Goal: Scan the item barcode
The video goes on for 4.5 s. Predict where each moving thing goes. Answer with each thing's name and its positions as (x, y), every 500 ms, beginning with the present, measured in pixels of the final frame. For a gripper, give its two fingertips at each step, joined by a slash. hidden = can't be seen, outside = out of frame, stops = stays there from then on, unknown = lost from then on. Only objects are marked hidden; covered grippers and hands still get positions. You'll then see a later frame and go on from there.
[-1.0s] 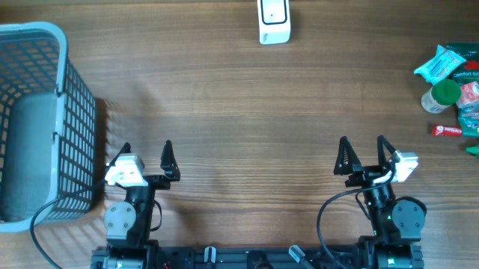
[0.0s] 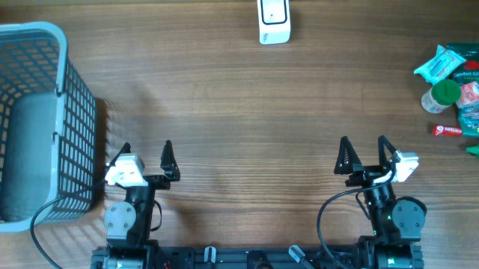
robot's right gripper: (345, 138)/(380, 137) (343, 139)/(382, 135) (342, 139)/(380, 136) (342, 139)/(380, 136) (342, 139)/(380, 136) (336, 141)/(377, 134) stops

